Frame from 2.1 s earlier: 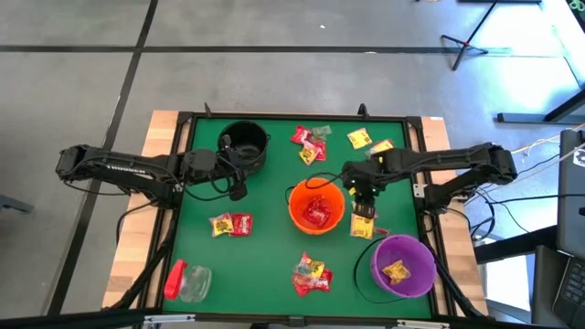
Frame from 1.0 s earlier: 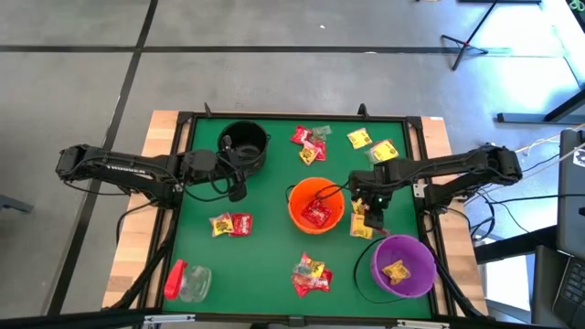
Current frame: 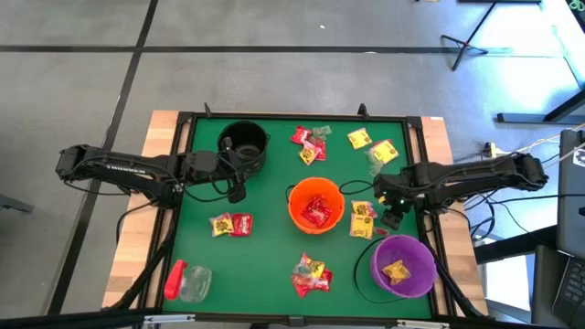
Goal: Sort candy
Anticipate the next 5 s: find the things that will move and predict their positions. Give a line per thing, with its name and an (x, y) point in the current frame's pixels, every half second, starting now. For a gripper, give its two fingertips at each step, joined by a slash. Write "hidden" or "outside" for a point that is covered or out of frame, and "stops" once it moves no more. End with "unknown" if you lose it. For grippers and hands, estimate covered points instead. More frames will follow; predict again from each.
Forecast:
purple bucket: (403, 266) (403, 266) (403, 266) (403, 266) (404, 271) (405, 278) (405, 278) (405, 275) (404, 284) (404, 293) (405, 294)
yellow candy packet: (396, 271) (396, 271) (396, 271) (396, 271) (398, 279) (399, 287) (397, 281) (398, 279) (396, 286) (394, 292) (394, 292)
robot's right gripper: (387, 225)/(391, 218) (381, 225)/(383, 218) (376, 223)/(382, 215) (375, 220)/(382, 214) (381, 232)/(384, 221) (381, 233)/(385, 222) (381, 233)/(384, 221) (383, 225)/(387, 213) stops

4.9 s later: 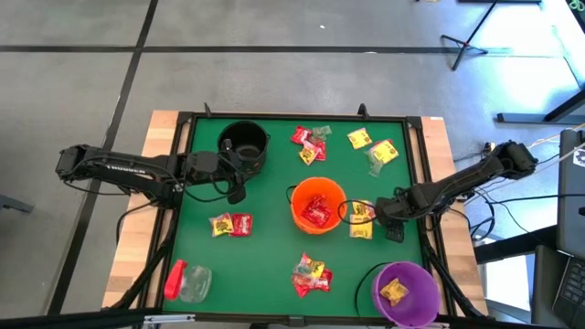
purple bucket: (405, 294) (405, 294) (405, 294) (405, 294) (405, 294) (405, 294) (405, 294) (404, 294) (403, 290) (401, 277) (399, 273)
small pink wrapped candy: hidden hidden (385, 218) (386, 243) (387, 268) (388, 288) (386, 290) (385, 291) (386, 287) (383, 275) (380, 271)
yellow candy packet: (394, 292) (394, 292) (394, 292) (394, 292) (394, 292) (394, 292) (394, 293) (394, 294) (394, 290) (392, 277) (390, 271)
robot's right gripper: (388, 226)/(390, 215) (388, 221)/(388, 220) (388, 224)/(388, 224) (407, 270)/(407, 269) (403, 286)/(404, 281) (406, 285)/(407, 276) (400, 267)/(401, 259) (400, 265)/(401, 257) (400, 264)/(400, 257) (397, 245)/(398, 242) (395, 247)/(395, 243)

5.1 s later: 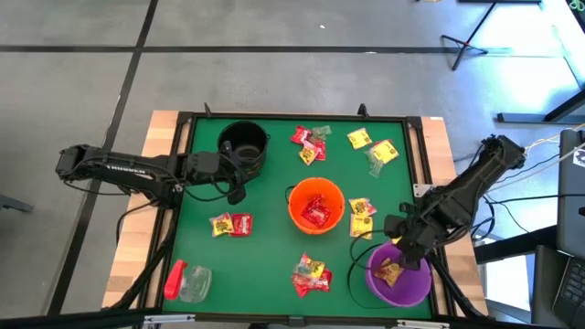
robot's right gripper: (392, 245)/(392, 241) (376, 211)/(381, 199) (367, 205)/(371, 193) (364, 204)/(368, 193) (363, 203)/(367, 191) (368, 200)/(373, 188) (379, 225)/(383, 212) (383, 256)/(385, 241) (393, 282)/(396, 267) (400, 255)/(405, 240) (401, 253)/(406, 239)

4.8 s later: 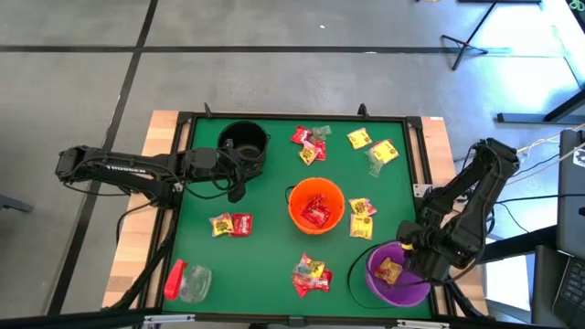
purple bucket: (399, 274) (399, 270) (395, 256) (391, 242) (376, 228) (361, 209) (352, 186) (356, 168) (363, 160) stops
orange bucket: (316, 206) (316, 206) (316, 206) (316, 206) (314, 205) (307, 203) (302, 202) (302, 202) (304, 203) (307, 205) (308, 206)
small pink wrapped candy: (380, 272) (381, 270) (378, 254) (375, 240) (361, 227) hidden hidden hidden hidden hidden hidden
yellow candy packet: (389, 271) (390, 269) (387, 251) (383, 238) (368, 225) (354, 205) (348, 183) (354, 166) (361, 161) hidden hidden
red candy packet: (315, 212) (315, 212) (315, 212) (315, 212) (315, 211) (308, 209) (302, 207) (302, 207) (304, 208) (306, 210) (308, 211)
robot's right gripper: (403, 250)/(408, 235) (403, 245)/(406, 237) (402, 230)/(403, 229) (401, 214)/(401, 214) (382, 203)/(382, 203) (372, 188)/(372, 188) (365, 164)/(365, 164) (365, 153)/(365, 153) (368, 159)/(368, 159) (373, 160)/(376, 156) (365, 159)/(371, 152)

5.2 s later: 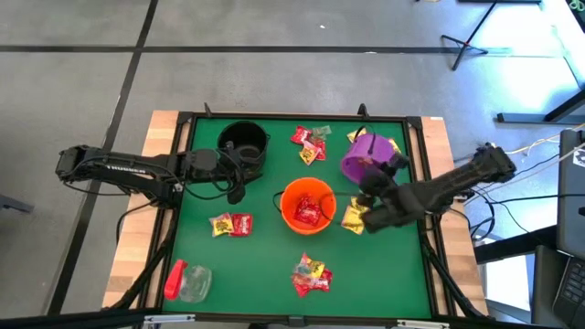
orange bucket: (308, 206) (308, 206) (303, 200) (301, 197) (301, 197) (300, 197) stops
red candy packet: (308, 211) (308, 211) (303, 205) (301, 202) (301, 202) (300, 202) stops
robot's right gripper: (365, 169)/(371, 161) (362, 188)/(367, 181) (363, 172)/(370, 167) (362, 170)/(370, 166) (367, 167)/(375, 165) (367, 168)/(375, 165) (365, 167)/(373, 163) (360, 170)/(367, 166) (364, 170)/(371, 166) (362, 168)/(366, 165) (361, 167)/(361, 167)

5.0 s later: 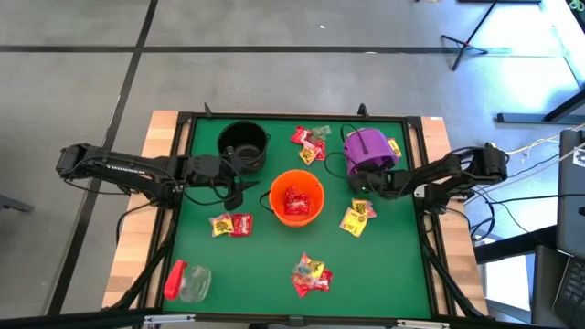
robot's right gripper: (361, 167)/(361, 167) (359, 170)/(359, 170) (360, 171)/(363, 168) (355, 169)/(364, 163) (353, 166)/(355, 165) (357, 170)/(357, 170) (364, 168)/(365, 168) (371, 171)/(371, 171) (377, 182)/(377, 182) (382, 184)/(382, 184) (347, 171)/(347, 171)

